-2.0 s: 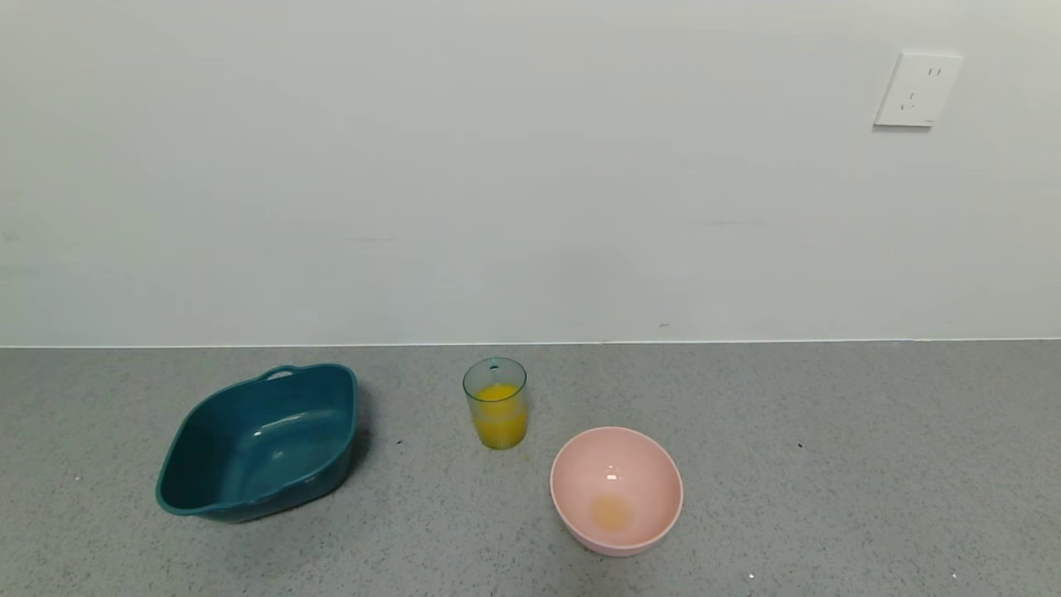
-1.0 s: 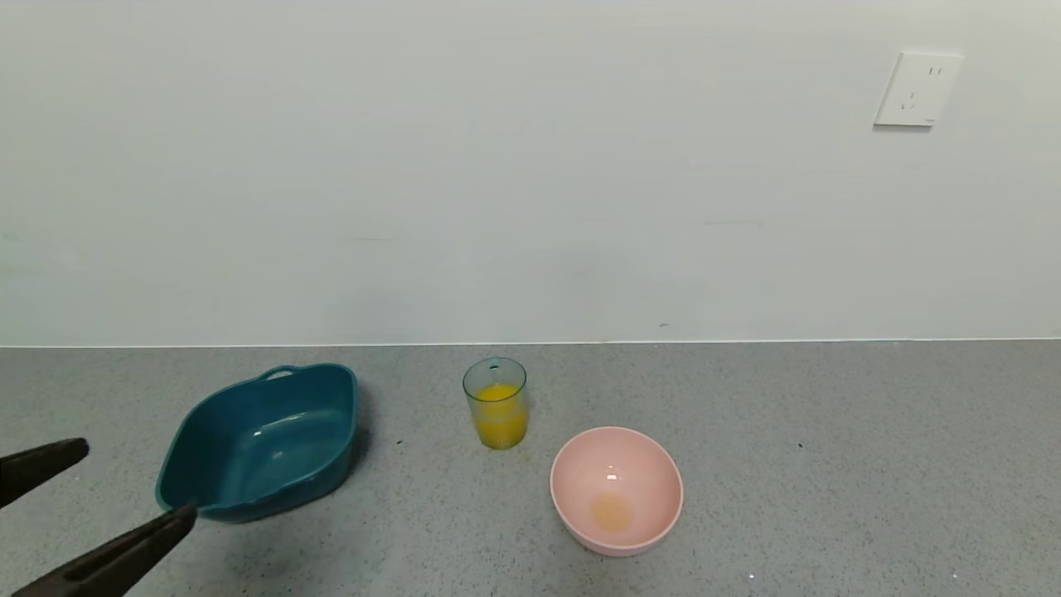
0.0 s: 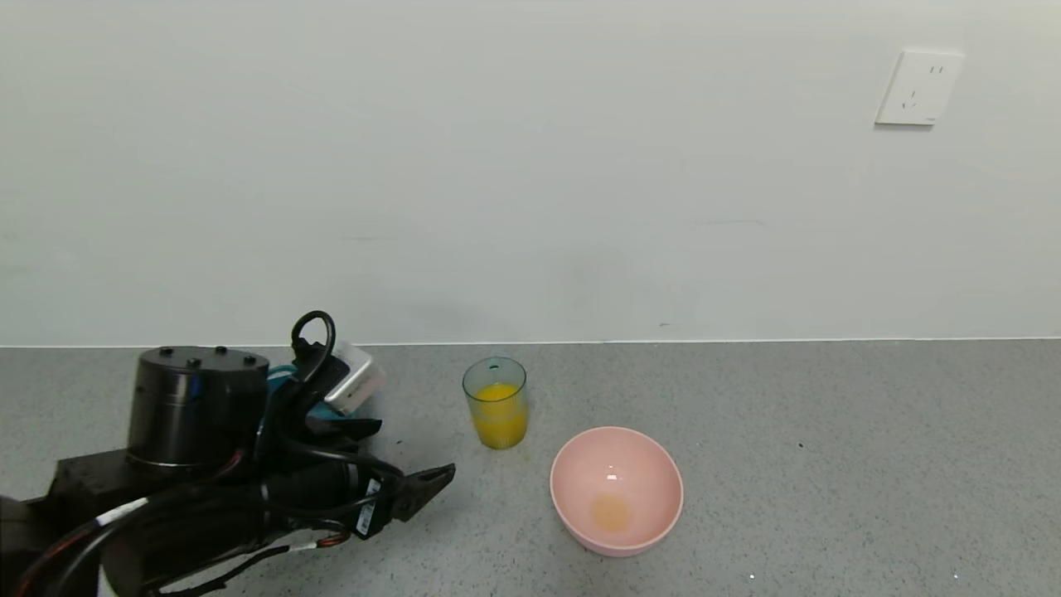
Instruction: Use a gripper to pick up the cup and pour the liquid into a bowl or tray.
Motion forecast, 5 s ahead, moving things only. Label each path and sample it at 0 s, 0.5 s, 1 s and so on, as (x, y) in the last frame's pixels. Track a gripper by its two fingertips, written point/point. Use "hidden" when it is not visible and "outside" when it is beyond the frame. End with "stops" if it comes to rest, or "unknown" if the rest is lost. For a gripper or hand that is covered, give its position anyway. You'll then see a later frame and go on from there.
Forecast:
robot's left gripper: (376, 424)/(448, 464) (420, 421)/(485, 451) (446, 410)/(508, 432) (454, 409)/(515, 427) (459, 419)/(518, 436) (463, 410)/(522, 426) (468, 405)/(526, 421) (472, 399)/(529, 415) stops

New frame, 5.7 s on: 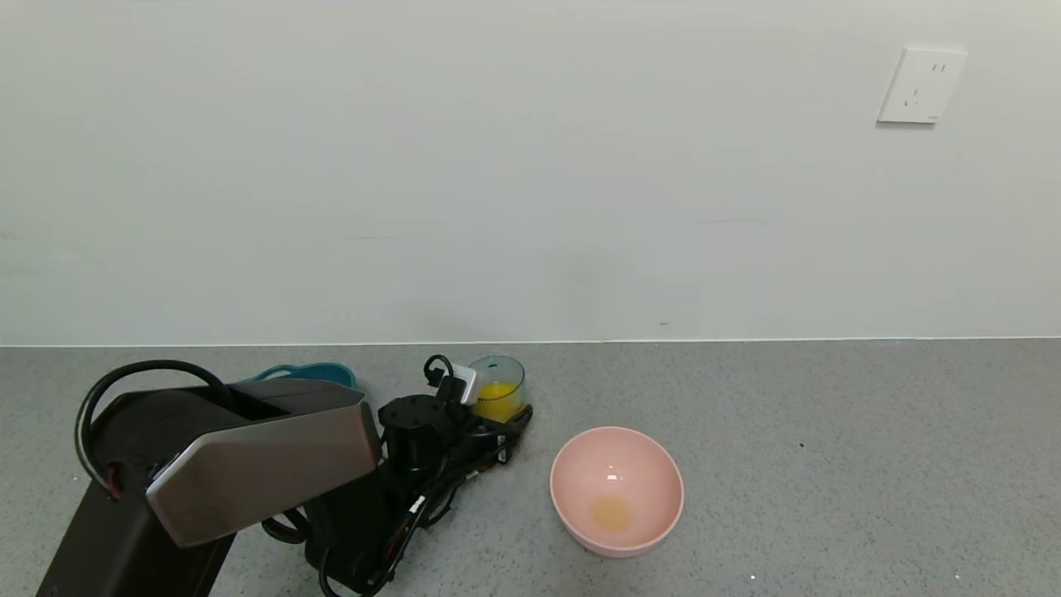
translucent teal cup: (496, 400) (493, 389) (489, 364) (489, 348) (499, 356) (509, 364) (518, 370) (526, 375) (530, 378) stops
robot's left gripper: (481, 395)/(524, 406) (478, 388)/(521, 399) (469, 353)/(516, 367) (467, 338)/(515, 357) (474, 344)/(521, 367) (490, 355)/(535, 381) (496, 357)/(540, 387) (505, 361)/(548, 394) (509, 362)/(551, 397) stops

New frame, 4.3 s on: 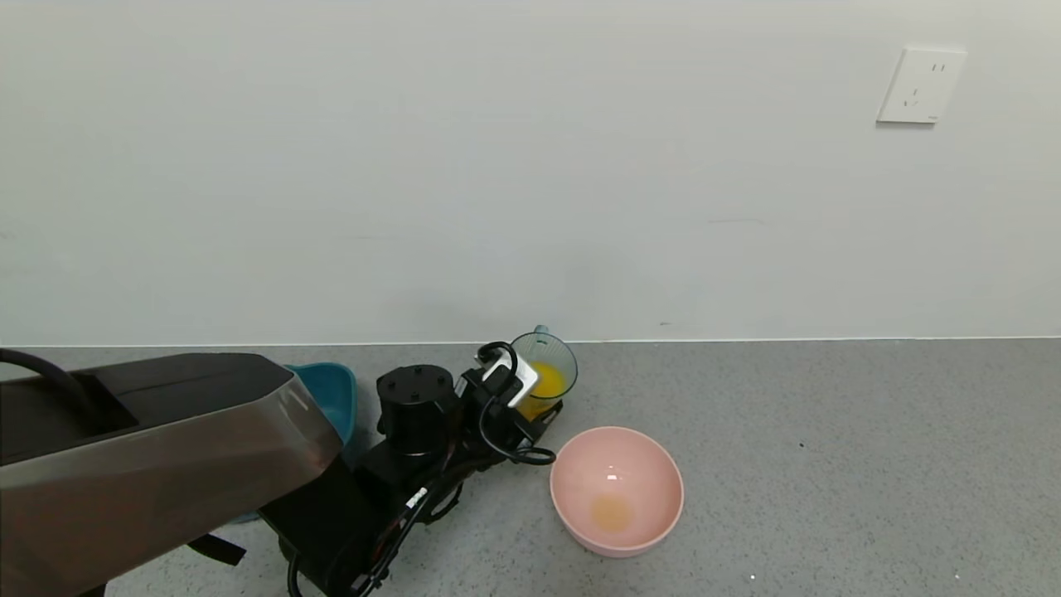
translucent teal cup: (532, 380) (534, 380) (537, 380) (539, 380) (542, 381) (545, 381) (546, 380) (548, 383) stops
robot's left gripper: (511, 362)/(552, 398) (513, 362)/(553, 400) (516, 362)/(554, 402) (517, 356)/(552, 399) (519, 356)/(553, 400) (524, 357)/(555, 402) (525, 353)/(554, 401) (527, 355)/(552, 404) (538, 362)/(558, 413) (536, 358)/(553, 410) (529, 355)/(544, 408)

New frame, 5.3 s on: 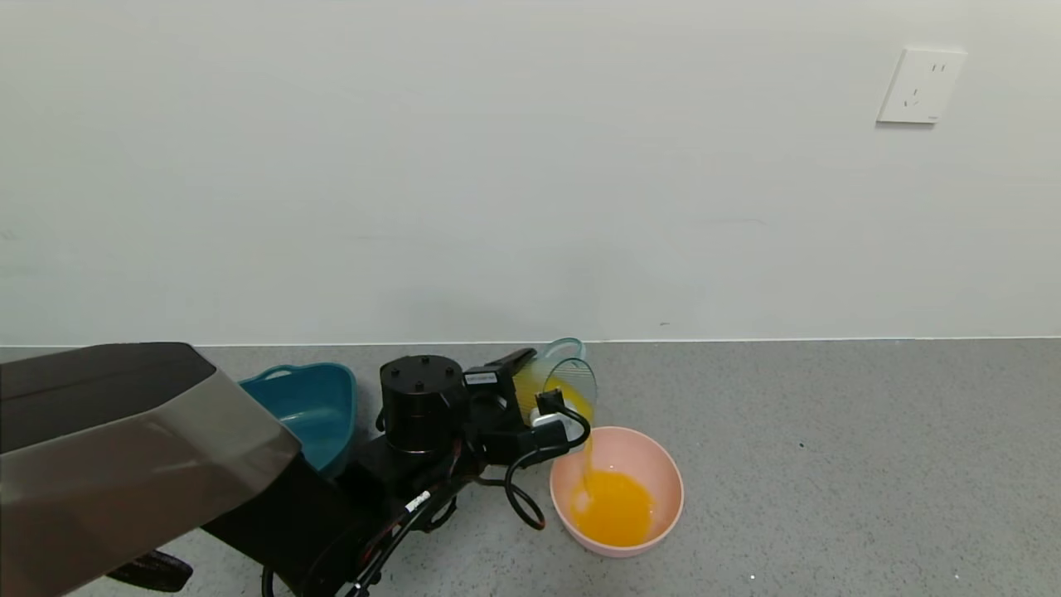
robot's left gripper: (528, 355)/(543, 408) (526, 357)/(540, 410) (524, 358)/(538, 411) (523, 362)/(536, 415) (523, 358)/(534, 412) (525, 353)/(534, 407) (530, 349)/(536, 402) (536, 350)/(538, 403) (544, 350)/(541, 402) (549, 349)/(541, 399) (556, 351)/(544, 400)

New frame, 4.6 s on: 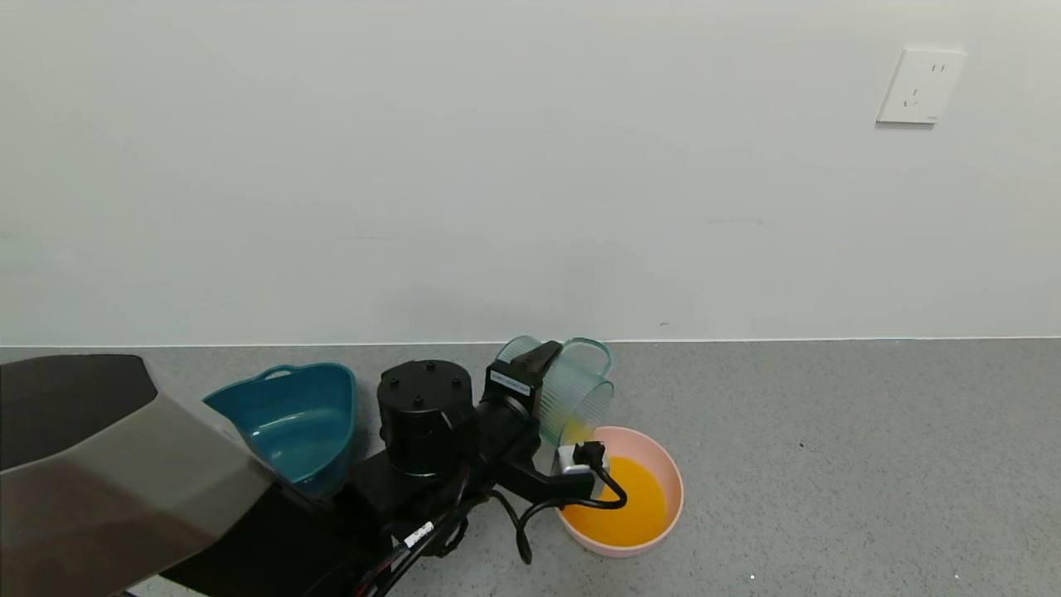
translucent teal cup: (559, 388) (562, 393) (564, 398) (559, 390) (556, 375) (542, 347) (514, 328) (493, 321) (480, 327) (489, 365) (495, 389)
robot's left gripper: (550, 349)/(541, 399) (557, 352)/(544, 401) (560, 356)/(545, 404) (553, 346)/(543, 397) (534, 337)/(548, 393) (513, 325)/(546, 376) (481, 310)/(527, 352) (455, 318)/(504, 354) (460, 306)/(513, 333) (474, 366)/(521, 388) (478, 388)/(523, 406)

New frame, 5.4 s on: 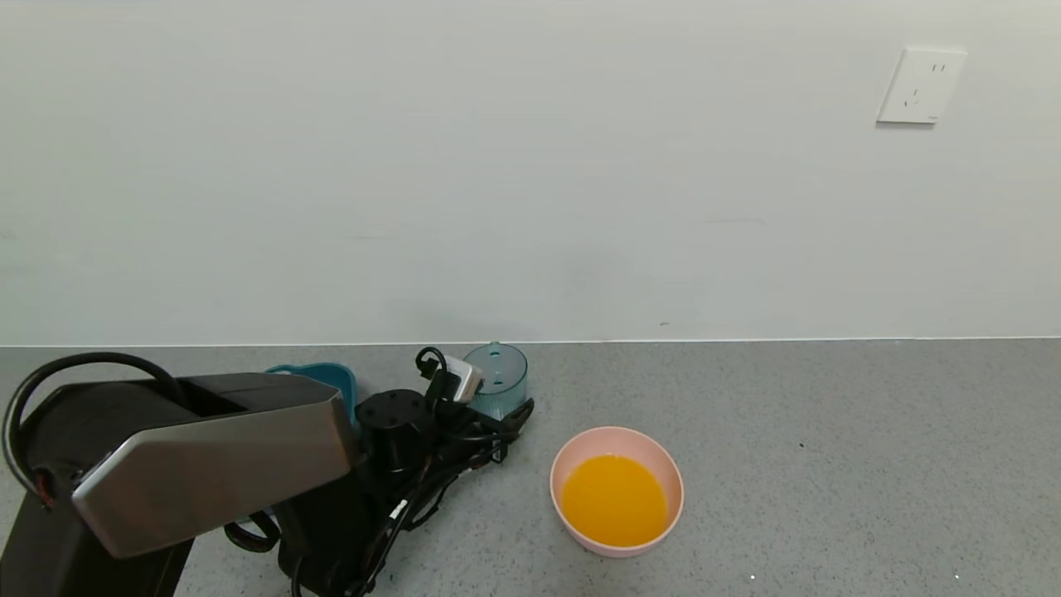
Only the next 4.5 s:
robot's left gripper: (481, 384)/(525, 400) (483, 388)/(525, 403) (482, 390)/(524, 404) (482, 391)/(524, 405) (480, 390)/(526, 406) (476, 388)/(529, 405) (475, 387)/(530, 406) (469, 370)/(528, 390) (444, 330)/(511, 353) (349, 300)/(436, 324)

